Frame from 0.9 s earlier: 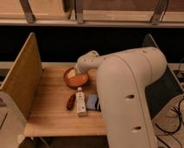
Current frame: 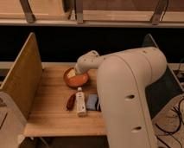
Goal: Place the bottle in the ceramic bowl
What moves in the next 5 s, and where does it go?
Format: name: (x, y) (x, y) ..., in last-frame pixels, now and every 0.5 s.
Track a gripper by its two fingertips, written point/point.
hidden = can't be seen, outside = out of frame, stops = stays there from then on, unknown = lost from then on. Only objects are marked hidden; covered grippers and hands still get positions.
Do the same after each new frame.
white plastic bottle: (81, 103) (81, 103) (81, 103) (81, 103) (81, 103) (81, 103) (81, 103) (81, 103) (81, 103) (82, 101) (81, 96)
robot's right gripper: (69, 77)/(84, 71) (69, 77)/(84, 71) (69, 77)/(84, 71) (71, 82)/(86, 76) (75, 88)/(92, 84) (74, 90)/(91, 85) (67, 95)/(84, 91) (73, 93)/(87, 90) (77, 94)/(83, 93) (78, 93)/(79, 93) (75, 86)/(76, 86)

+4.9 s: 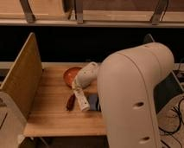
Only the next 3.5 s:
white plastic bottle: (81, 98) (80, 86) (80, 81) (81, 76) (80, 71) (78, 71) (75, 71) (74, 71)
robot's right gripper: (76, 87)/(77, 87) (75, 77)/(76, 76) (75, 67)/(76, 66) (76, 64)/(77, 64) (75, 58)/(76, 58) (71, 59)/(78, 57) (67, 60)/(83, 55) (67, 60)/(83, 55)

